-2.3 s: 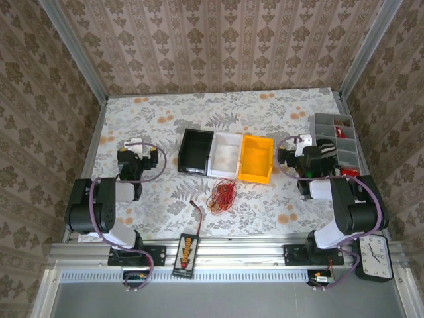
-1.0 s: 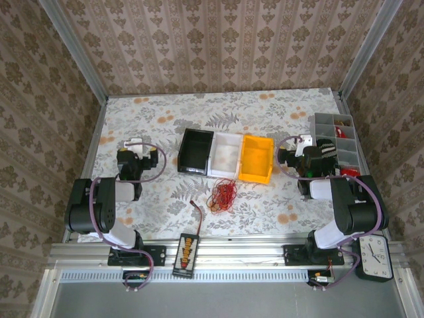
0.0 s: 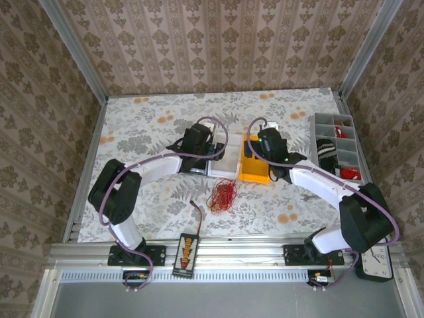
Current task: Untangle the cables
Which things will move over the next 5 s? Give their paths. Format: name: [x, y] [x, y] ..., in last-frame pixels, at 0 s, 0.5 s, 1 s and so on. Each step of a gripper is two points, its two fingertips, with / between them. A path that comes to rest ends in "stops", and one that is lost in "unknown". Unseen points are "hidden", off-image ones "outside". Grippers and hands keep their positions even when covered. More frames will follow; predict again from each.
black plastic bin: [195, 152] [195, 152] [199, 144] [198, 140] stops
white plastic bin: [225, 155] [225, 155] [228, 148] [228, 144] stops
yellow plastic bin: [256, 159] [256, 159] [258, 153] [257, 148] [257, 144] stops
tangled bundle of cables: [223, 195] [223, 195] [223, 195] [223, 195] [223, 195] [222, 195] [222, 193] [228, 189] [233, 185] stops
thin red cable: [225, 192] [225, 192] [225, 192] [225, 192] [225, 192] [224, 191] [226, 189] [235, 180] [241, 175] [243, 172] [249, 166]
thin red cable: [225, 195] [225, 195] [225, 195] [225, 195] [225, 195] [225, 194] [226, 193] [233, 189] [238, 184] [240, 182] [236, 180]
thin orange-red cable: [222, 197] [222, 197] [222, 197] [222, 197] [222, 197] [222, 197] [222, 196] [228, 192] [232, 188] [233, 187] [230, 186]
robot's left gripper: [200, 143]/[219, 147] [207, 147]/[217, 149] [213, 138]/[218, 139] [208, 132]/[220, 133] [193, 159]/[208, 164] [196, 177]/[210, 184] [210, 174]/[224, 183] [210, 173]/[226, 184] [210, 174]/[225, 185] [223, 172]/[234, 180] [225, 177]/[225, 177]
robot's right gripper: [251, 143]/[274, 142] [260, 140]/[284, 142] [258, 147]/[282, 149] [241, 166]/[260, 162] [231, 182]/[238, 178] [229, 181]/[230, 180] [232, 172]/[232, 172] [245, 163]/[245, 163] [253, 162]/[253, 162] [255, 159]/[255, 159] [262, 153]/[262, 153]

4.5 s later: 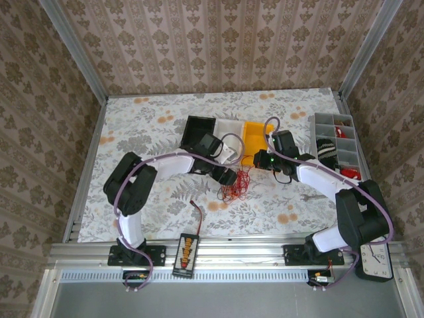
tangled bundle of cables: [235, 185] [232, 184] [218, 179] [208, 177] [204, 177] [205, 177] [205, 177] stops
thin red cable: [243, 172] [249, 166] [260, 165] [273, 168] [284, 168] [279, 142] [268, 122] [266, 118] [276, 132] [273, 136] [261, 140]
thin red cable: [240, 182] [236, 180] [225, 175] [218, 172] [215, 171] [216, 171] stops
thin orange-red cable: [233, 187] [230, 186] [214, 182] [204, 181] [200, 181] [201, 181] [201, 181] stops
robot's left gripper: [223, 172]/[234, 180] [224, 177]/[224, 177] [196, 177]/[196, 178] [176, 176]/[176, 176] [184, 174]/[184, 174] [187, 172]/[187, 172] [188, 171]/[189, 171] [190, 170]/[190, 170] [190, 170]/[190, 170] stops
robot's right gripper: [255, 159]/[255, 159] [262, 153]/[263, 153] [288, 157]/[288, 157] [309, 164]/[309, 164] [309, 159]/[309, 159] [294, 135]/[295, 135] [280, 115]/[281, 116] [292, 114]/[292, 114] [305, 128]/[305, 128] [301, 125]/[302, 125] [283, 128]/[284, 128]

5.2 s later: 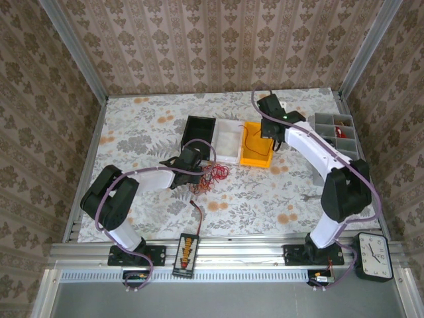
thin red cable: [220, 172] [220, 172] [220, 172] [221, 173] [220, 174] [222, 170] [241, 148] [254, 142] [260, 148] [260, 146] [259, 145]
robot's right gripper: [275, 130]/[276, 130] [262, 142]/[263, 142] [258, 136]/[264, 136] [249, 139]/[259, 139] [222, 170]/[228, 168] [225, 170]/[225, 170] [248, 145]/[249, 145] [262, 138]/[262, 138] [254, 139]/[263, 140] [224, 173]/[233, 170] [222, 173]/[228, 170]

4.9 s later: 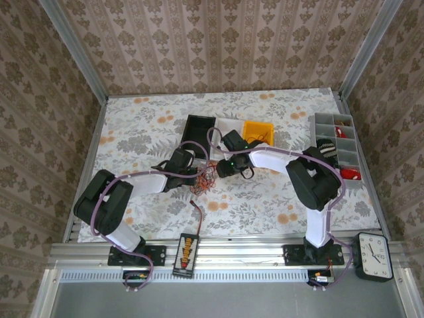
tangled bundle of cables: [205, 178] [207, 180] [205, 172] [205, 172] [212, 177] [209, 178] [207, 178] [208, 179] [215, 178] [222, 176] [220, 177]
thin orange-red cable: [204, 180] [205, 181] [205, 174] [205, 174] [210, 179] [207, 180] [207, 180] [209, 181] [216, 180] [224, 178] [223, 179]
robot's left gripper: [191, 175]/[191, 175] [190, 175]/[190, 175] [185, 173]/[185, 173] [185, 173]/[185, 173] [189, 171]/[198, 174] [220, 158]/[228, 164] [234, 158]/[241, 164] [233, 162]/[233, 162] [212, 162]/[212, 162] [223, 163]/[223, 163] [215, 170]/[215, 170]
robot's right gripper: [221, 172]/[229, 169] [232, 172]/[232, 172] [268, 153]/[268, 153] [272, 152]/[273, 152] [256, 164]/[257, 164] [257, 164]/[257, 163] [261, 162]/[261, 162] [265, 157]/[265, 157] [280, 156]/[281, 156] [258, 159]/[259, 159] [264, 149]/[264, 150]

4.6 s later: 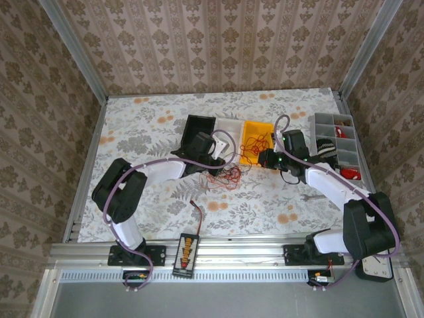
tangled bundle of cables: [223, 176] [219, 177] [215, 178] [215, 178] [215, 178] [215, 178] [215, 178] [215, 178] [215, 178] [215, 174] [213, 172]
thin orange-red cable: [225, 178] [223, 179] [220, 180] [220, 180] [220, 180] [220, 180] [220, 180] [221, 180] [221, 179] [232, 169] [254, 148]
robot's left gripper: [223, 164]/[223, 164] [214, 171]/[214, 171] [204, 173]/[204, 173] [205, 172]/[205, 172] [205, 172]/[205, 172] [204, 174]/[204, 174] [203, 176]/[203, 176] [203, 177]/[203, 177] [202, 177]/[203, 177] [194, 173]/[195, 173] [187, 171]/[187, 171]
robot's right gripper: [258, 158]/[259, 158] [264, 149]/[264, 149] [268, 142]/[271, 143] [236, 155]/[244, 155] [227, 172]/[233, 171] [221, 167]/[227, 165] [220, 174]/[224, 172] [218, 177]/[223, 175] [221, 181]/[222, 180] [241, 160]/[241, 160] [278, 134]/[278, 134]

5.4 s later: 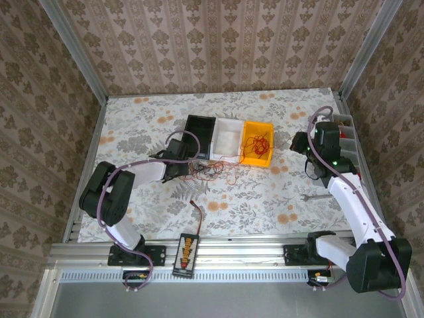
thin orange-red cable: [273, 150] [315, 151] [315, 150] [304, 117] [275, 114] [259, 119] [258, 138] [257, 143] stops
robot's left gripper: [178, 168]/[178, 168] [172, 167]/[173, 167] [168, 168]/[168, 168] [171, 168]/[171, 168] [171, 168]/[171, 168] [171, 168]/[171, 168] [171, 168]/[171, 168] [171, 168]/[171, 168] [171, 168]/[172, 168] [172, 167]/[172, 167] [175, 167]/[175, 167]
robot's right gripper: [297, 136]/[298, 136] [341, 144]/[342, 145] [343, 139]/[343, 140] [321, 89]/[322, 89] [289, 77]/[290, 78] [276, 87]/[276, 88] [262, 120]/[262, 120] [255, 137]/[256, 137] [253, 127]/[261, 129] [227, 158]/[235, 155] [222, 181]/[232, 175]

